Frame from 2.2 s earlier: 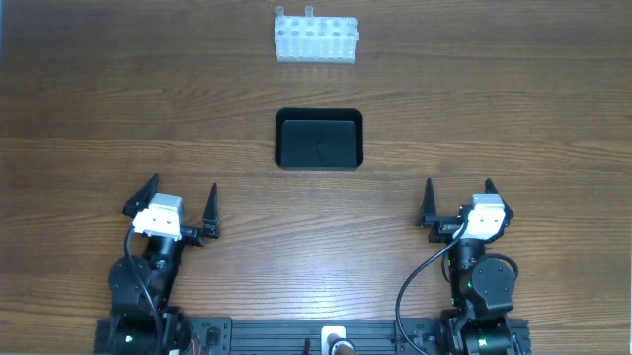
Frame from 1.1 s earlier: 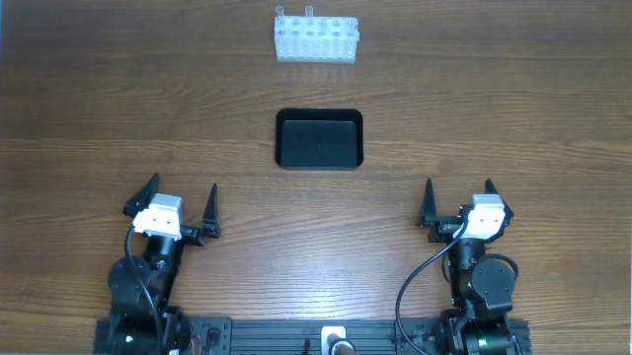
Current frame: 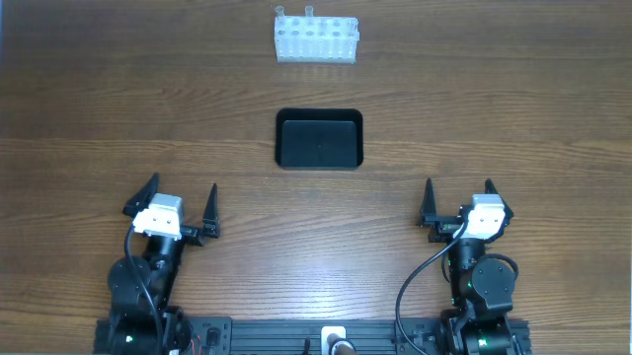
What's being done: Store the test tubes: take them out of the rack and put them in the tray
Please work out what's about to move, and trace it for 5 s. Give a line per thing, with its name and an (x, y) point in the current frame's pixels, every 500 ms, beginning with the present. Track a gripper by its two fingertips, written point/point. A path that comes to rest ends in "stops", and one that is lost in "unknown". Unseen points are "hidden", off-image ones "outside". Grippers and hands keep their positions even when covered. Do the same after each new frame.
robot's left gripper: (160, 175)/(213, 184) (144, 134)/(205, 145) (202, 20)/(255, 33) (246, 4)/(292, 10) (251, 4)/(295, 8) outside/(295, 4) outside/(295, 0) (268, 1)/(296, 4) outside/(293, 2) outside/(288, 1) (281, 0)/(286, 1)

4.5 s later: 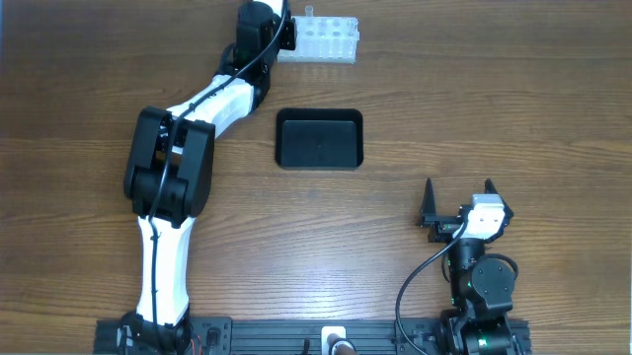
robot's left gripper: outside/(288, 1) (281, 0)/(286, 1) outside outside (283, 14)/(290, 15) (285, 85)/(290, 85) (294, 102)/(300, 102) (291, 110)/(296, 110) (291, 116)/(296, 116) (285, 108)/(302, 108) outside

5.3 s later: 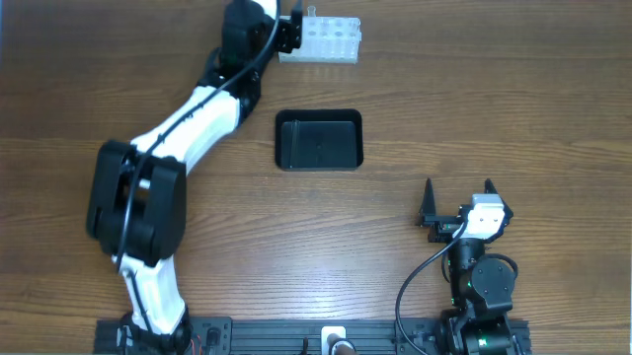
robot's left gripper: outside outside outside outside/(320, 5) outside/(324, 6) (313, 2)/(322, 6) (318, 4)/(322, 6) (318, 4)/(322, 6) outside (309, 23)/(315, 24) (293, 92)/(298, 92)

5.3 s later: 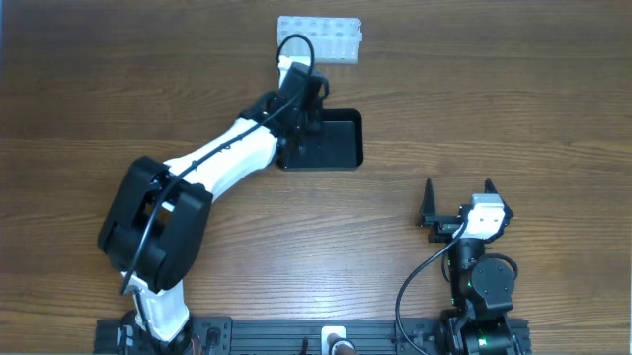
clear test tube: (301, 133) (302, 140) (304, 144) (310, 144) (314, 144) stops
robot's left gripper: (301, 98)/(306, 98) (303, 103)/(308, 104) (302, 111)/(307, 112) (284, 76)/(313, 77) (98, 25)/(175, 27) (132, 133)/(194, 137) (144, 160)/(202, 165) (161, 176)/(214, 183) stops

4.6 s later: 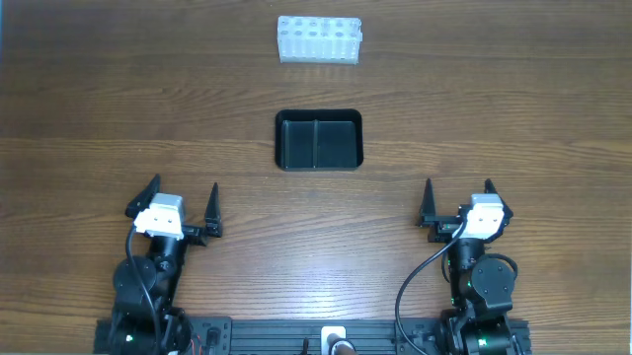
robot's right gripper: (431, 181)/(485, 181) (431, 181)/(485, 181) (433, 177)/(488, 178) (430, 132)/(488, 130) (347, 66)/(396, 51) (294, 36)/(340, 26) (296, 26)/(341, 22) (306, 21)/(338, 20) (314, 21)/(336, 20) (319, 23)/(330, 22) (322, 21)/(326, 20)

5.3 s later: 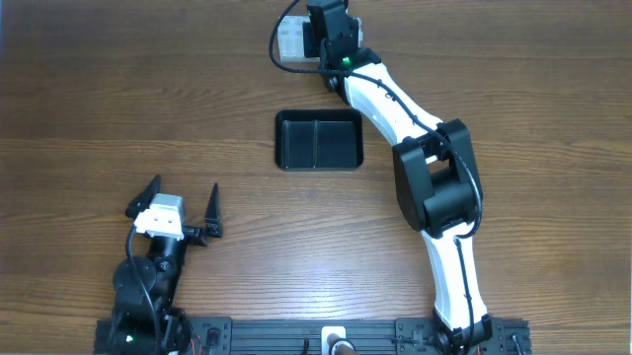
clear test tube: hidden hidden hidden (352, 93) (335, 120) (330, 131) (327, 143) (336, 145) (340, 145) (344, 146) (347, 146)
robot's right gripper: (323, 20)/(326, 20) outside outside (348, 65)/(351, 64) (330, 91)/(332, 91) (324, 106)/(326, 106) (322, 119)/(323, 119) (315, 122)/(330, 120) (306, 78)/(338, 73) outside (351, 2)/(383, 5)

